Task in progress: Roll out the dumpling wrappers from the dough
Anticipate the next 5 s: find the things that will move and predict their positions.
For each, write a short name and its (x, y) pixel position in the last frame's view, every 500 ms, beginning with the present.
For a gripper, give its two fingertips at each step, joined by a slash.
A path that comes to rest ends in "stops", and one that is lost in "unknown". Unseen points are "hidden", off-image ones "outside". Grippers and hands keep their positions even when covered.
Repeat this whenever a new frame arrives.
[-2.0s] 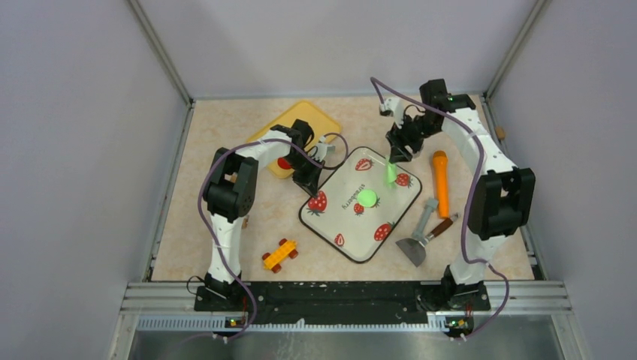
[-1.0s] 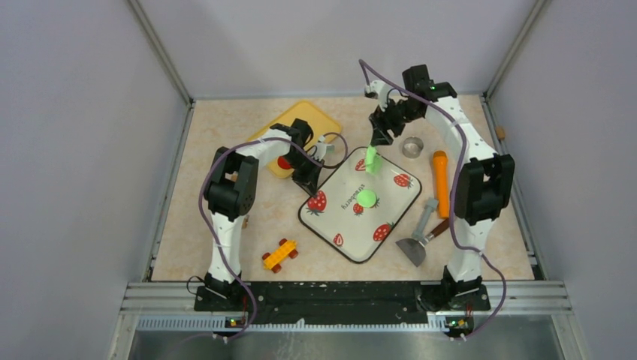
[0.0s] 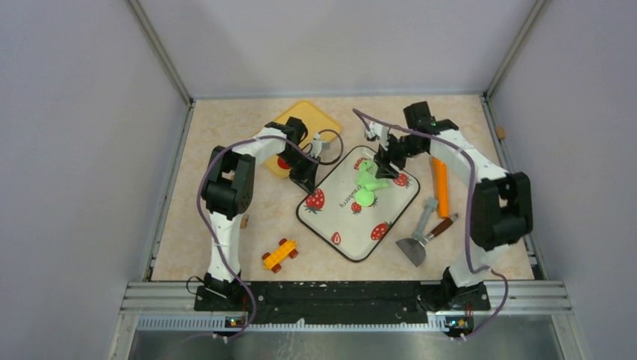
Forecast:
ragged green dough scrap: (370, 177) (369, 177) (369, 177) (368, 177) (368, 177) (373, 182) (377, 185) (388, 182) (394, 179) stops
robot's right gripper: (376, 176)/(379, 160) (374, 173)/(376, 150) (374, 180)/(377, 158) (381, 192)/(383, 171) (379, 182)/(383, 161) (382, 182)/(386, 161) (393, 191)/(395, 169) (393, 163)/(398, 140) (402, 180)/(405, 158) (408, 151)/(414, 150) (430, 154)/(429, 156)

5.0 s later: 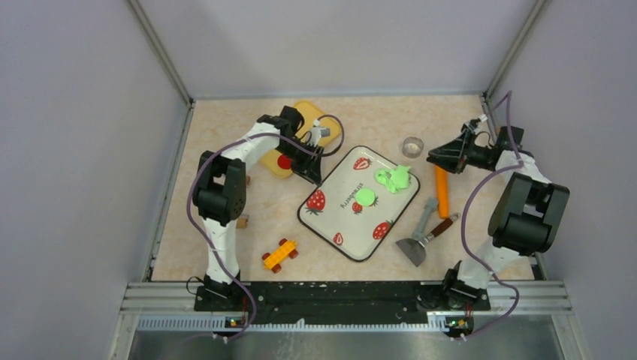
metal scraper with wooden handle: (424, 241) (424, 241) (424, 241) (424, 241) (425, 240) (414, 204) (393, 157) (380, 151) (371, 153) (364, 151) (363, 151)
robot's left gripper: (316, 183)/(322, 184) (317, 180)/(323, 182) (318, 170)/(323, 172) (315, 169)/(321, 172) (315, 168)/(321, 170) (322, 158)/(328, 160) (335, 152)/(343, 151) (352, 157)/(356, 152) (357, 155)/(357, 155) (348, 152)/(348, 152) (349, 153)/(349, 153)
robot's right gripper: (429, 153)/(427, 158) (446, 158)/(455, 161) (453, 233)/(451, 221) (442, 237)/(437, 228) (446, 240)/(442, 233) (431, 205)/(428, 197) (406, 160)/(409, 153) (394, 152)/(397, 146) (384, 157)/(387, 150) (389, 152)/(402, 156) (386, 152)/(392, 157)

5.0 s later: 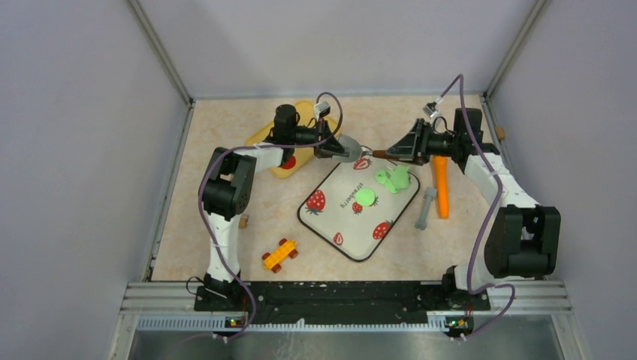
ragged green dough scrap: (393, 178) (393, 178) (393, 178) (393, 178) (393, 178) (393, 178) (393, 178) (393, 178) (392, 176) (386, 162) (383, 160)
metal scraper with wooden handle: (363, 151) (363, 151) (364, 154) (364, 154) (364, 154) (368, 155) (397, 183) (407, 198) (409, 195) (410, 190) (407, 187)
robot's left gripper: (349, 153)/(349, 153) (349, 154)/(349, 154) (350, 156)/(350, 156) (350, 156)/(350, 156) (350, 156)/(350, 156) (349, 161)/(351, 155) (320, 164)/(329, 165) (320, 177)/(329, 180) (328, 178)/(328, 178) stops
robot's right gripper: (386, 152)/(391, 157) (385, 152)/(389, 156) (383, 154)/(387, 158) (382, 155)/(386, 159) (382, 158)/(386, 162) (387, 159)/(390, 161) (416, 182)/(420, 184) (424, 196)/(428, 197) (425, 194)/(430, 194) (424, 189)/(429, 190) (423, 184)/(427, 186)

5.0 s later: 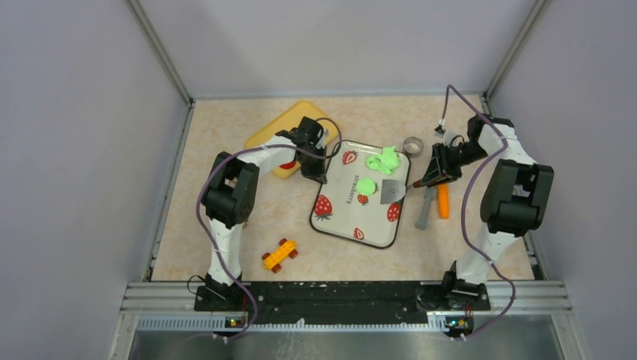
metal scraper with wooden handle: (407, 187) (401, 188) (399, 187) (394, 186) (389, 185) (392, 183) (402, 182) (409, 186) (407, 188) (398, 185) (390, 181)
robot's right gripper: (422, 185)/(427, 186) (417, 186)/(421, 188) (416, 186)/(420, 188) (410, 186)/(414, 188) (406, 183)/(409, 185) (410, 181)/(414, 182) (419, 179)/(423, 180) (426, 185)/(431, 185) (423, 186)/(427, 187) (419, 183)/(423, 184) (409, 180)/(412, 181)

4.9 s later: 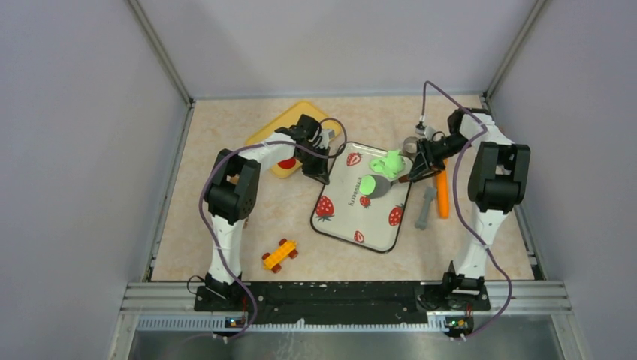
white strawberry tray: (361, 197) (361, 199) (362, 199) (362, 199) (362, 199) (363, 199) (371, 202) stops
yellow tray: (293, 138) (293, 138) (293, 138) (291, 137) (289, 135) (288, 143) (295, 164) (297, 165) (299, 164) stops
red dough disc: (287, 161) (287, 161) (287, 161) (291, 159) (297, 156) (303, 163) (313, 183) (315, 184) (316, 183) stops
green dough disc: (367, 185) (362, 179) (363, 162) (362, 155) (360, 151) (345, 150) (300, 165) (291, 179) (289, 181) (290, 178) (292, 175)
metal scraper with wooden handle: (391, 182) (386, 177) (388, 162) (387, 156) (385, 154) (369, 152) (323, 163) (313, 173) (308, 172) (306, 165) (313, 153)
robot's left gripper: (329, 183)/(329, 183) (326, 174)/(332, 176) (271, 118)/(282, 120) (251, 124)/(263, 128) (252, 137)/(256, 138) (257, 168)/(257, 168) (266, 188)/(266, 188) (267, 189)/(267, 189) (268, 188)/(268, 188) stops
robot's right gripper: (409, 180)/(412, 181) (408, 176)/(410, 177) (410, 162)/(412, 162) (410, 163)/(413, 164) (411, 162)/(414, 163) (381, 151)/(386, 152) (337, 160)/(342, 161) (324, 173)/(328, 173) (322, 164)/(326, 163) (318, 156)/(322, 153) (323, 139)/(328, 136)

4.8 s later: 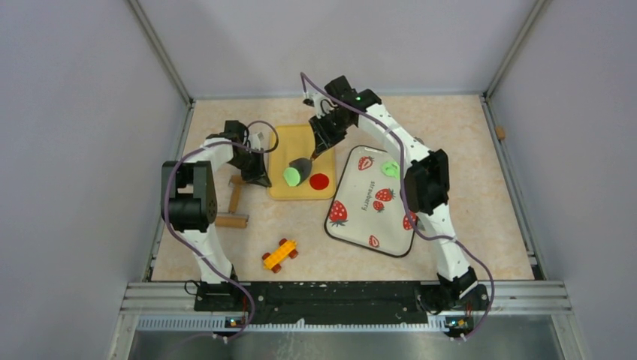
metal scraper with wooden handle: (308, 162) (320, 143) (354, 162) (382, 194) (376, 206) (369, 218) (348, 218) (327, 218) (309, 218) stops
robot's left gripper: (271, 185)/(271, 185) (272, 185)/(272, 185) (269, 179)/(276, 178) (263, 165)/(271, 165) (266, 166)/(273, 166) (267, 169)/(274, 169) (251, 172)/(259, 171) (243, 178)/(251, 177) (244, 174)/(252, 173) (210, 139)/(237, 137) (196, 124)/(227, 124)
robot's right gripper: (319, 152)/(323, 149) (326, 136)/(331, 132) (382, 122)/(387, 119) (399, 198)/(402, 196) (399, 201)/(402, 199) (387, 208)/(389, 205) (338, 194)/(339, 191) (320, 206)/(322, 199) (323, 176)/(332, 161) (409, 92)/(442, 82) (437, 101)/(475, 101)

